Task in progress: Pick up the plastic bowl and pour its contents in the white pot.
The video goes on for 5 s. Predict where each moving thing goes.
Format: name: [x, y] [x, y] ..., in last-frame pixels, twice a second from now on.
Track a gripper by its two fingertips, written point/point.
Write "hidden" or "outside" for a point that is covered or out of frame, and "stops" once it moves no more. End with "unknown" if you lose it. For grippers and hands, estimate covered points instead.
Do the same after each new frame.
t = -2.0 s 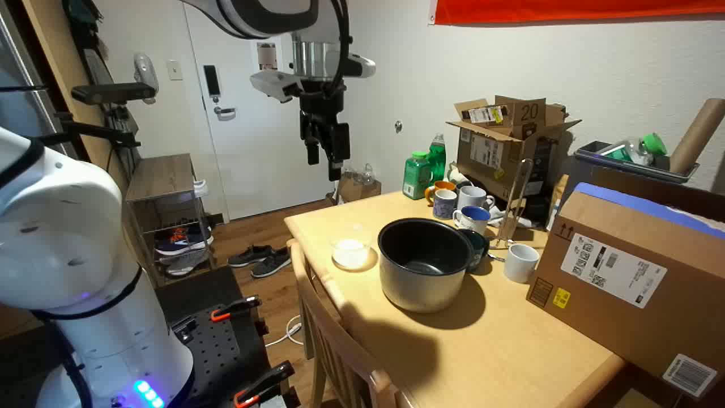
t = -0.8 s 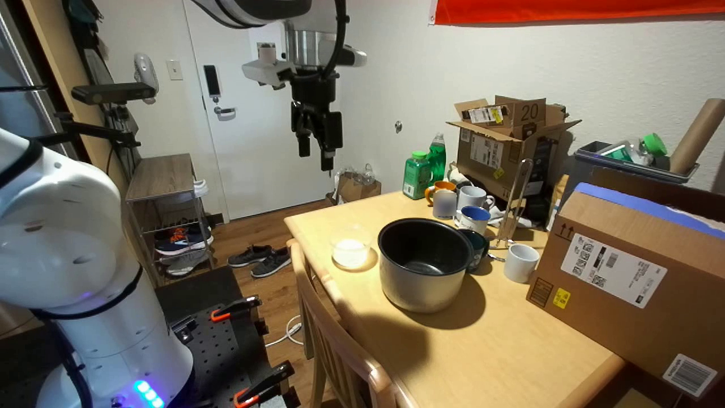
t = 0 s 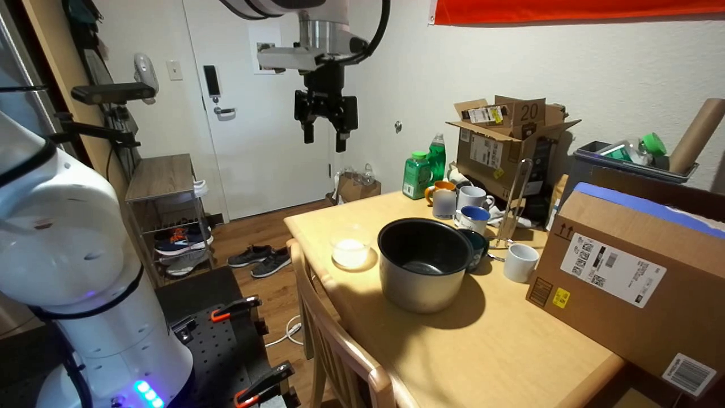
gripper: [341, 151]/[311, 143] [349, 158]/[319, 152] [348, 156]/[319, 151] [351, 161]/[323, 155] [362, 176]/[335, 168] [363, 183]/[337, 175] [354, 188]/[328, 179] [332, 208]/[309, 195] [337, 233]/[318, 218] [346, 228]/[329, 214] [346, 236]/[328, 223]

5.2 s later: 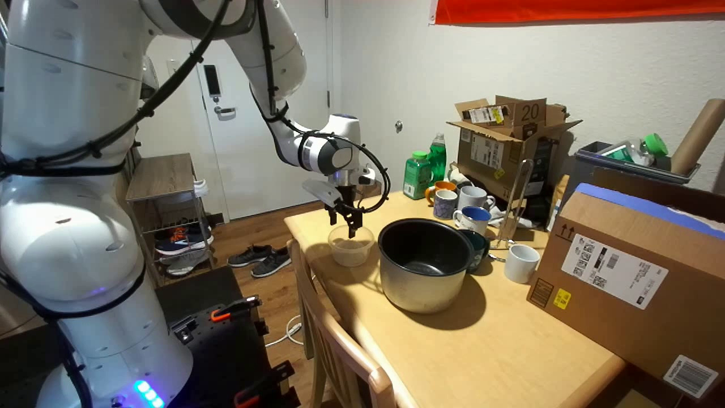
clear plastic bowl: [351, 246] [351, 246] [351, 246] [351, 246] [352, 248] [349, 245] [348, 237] [351, 220] [353, 206] [358, 199] [370, 193]
white rice: [351, 253] [351, 253] [351, 253] [351, 253] [352, 255] [348, 252] [346, 244] [349, 228] [351, 214] [356, 207] [367, 200]
gripper: [352, 236]/[334, 224] [345, 237]/[326, 226] [346, 236]/[333, 228] [341, 242]/[331, 237] [338, 239]/[336, 238] [337, 235]/[335, 234] [334, 227]/[333, 227] [337, 211]/[335, 210] [341, 192]/[339, 191] [340, 193]/[338, 192] [345, 189]/[343, 188]

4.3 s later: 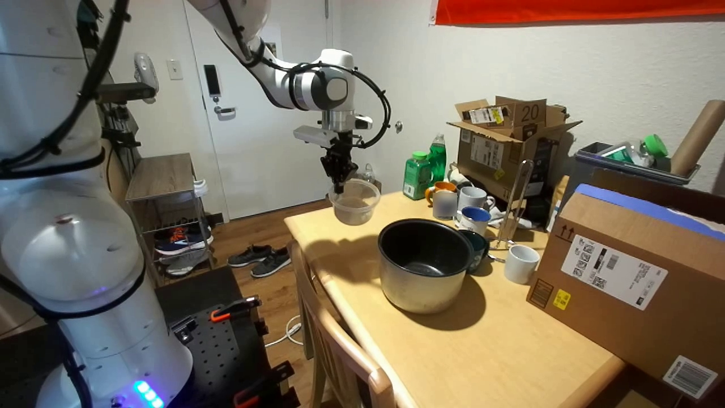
clear plastic bowl: [355, 202] [366, 195] [377, 188] [388, 183] [394, 183] [392, 191] [389, 194] [390, 192] [399, 190] [410, 192] [416, 194]
white rice: [352, 210] [364, 203] [375, 196] [385, 191] [390, 191] [388, 198] [385, 200] [387, 198] [396, 196] [409, 200] [415, 201]
gripper: [340, 192]/[339, 192] [341, 192]/[339, 191] [357, 179]/[355, 178] [373, 171]/[371, 171] [380, 171]/[378, 170] [376, 180]/[374, 178] [374, 182]/[373, 180] [376, 178]/[374, 177] [382, 174]/[381, 172] [402, 173]/[400, 171] [402, 180]/[400, 178]

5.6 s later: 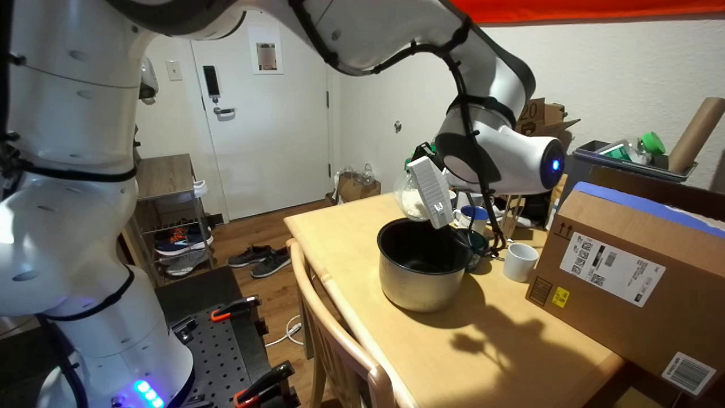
clear plastic bowl: [419, 195] [411, 197] [404, 200] [402, 203] [403, 203] [406, 202] [410, 199] stops
white rice: [418, 203] [409, 207] [403, 210] [402, 214] [403, 217] [406, 217] [410, 215] [413, 214] [417, 216] [416, 222] [415, 230]
gripper: [411, 175]/[410, 173] [404, 178]/[403, 175] [398, 183]/[397, 180] [397, 186]/[396, 183] [398, 188]/[397, 186] [401, 187]/[400, 185] [407, 185]/[406, 182] stops

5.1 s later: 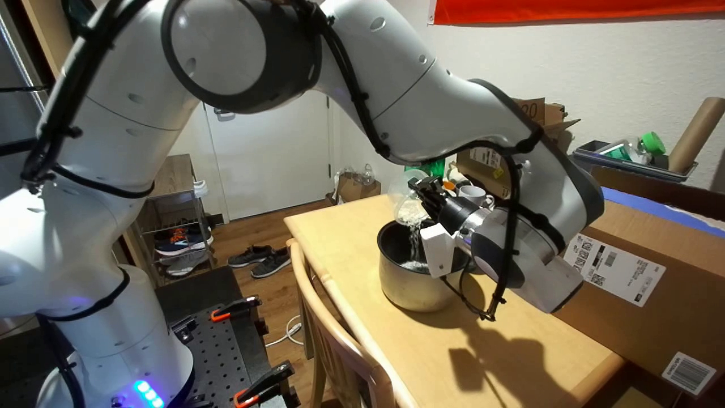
clear plastic bowl: [413, 199] [413, 199] [411, 199] [408, 200] [407, 200] [409, 193] [411, 178] [409, 169] [406, 171] [397, 177] [383, 189]
white rice: [415, 232] [416, 245] [418, 258] [419, 268] stops
gripper: [412, 186]/[411, 184] [413, 185]/[412, 183] [412, 186]/[412, 184] [411, 190]/[411, 188] [410, 191]/[410, 189] [410, 185]/[409, 183] [409, 164]/[408, 161] [401, 148]/[400, 146] [399, 152]/[398, 150] [387, 162]/[386, 160] [369, 178]/[368, 176]

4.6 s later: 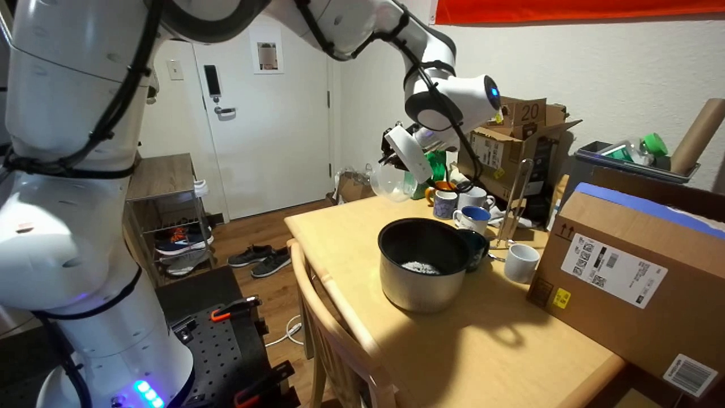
clear plastic bowl: [394, 178] [380, 192] [376, 204] [373, 214] [376, 220] [379, 224] [383, 228] stops
gripper: [383, 165]/[382, 163] [366, 181]/[365, 180] [362, 194]/[361, 193] [357, 205]/[355, 205] [359, 213]/[357, 212] [363, 219]/[362, 218] [369, 222]/[367, 222] [372, 223]/[367, 222] [378, 222]/[359, 217] [379, 208]/[356, 203] [363, 202]/[339, 195]

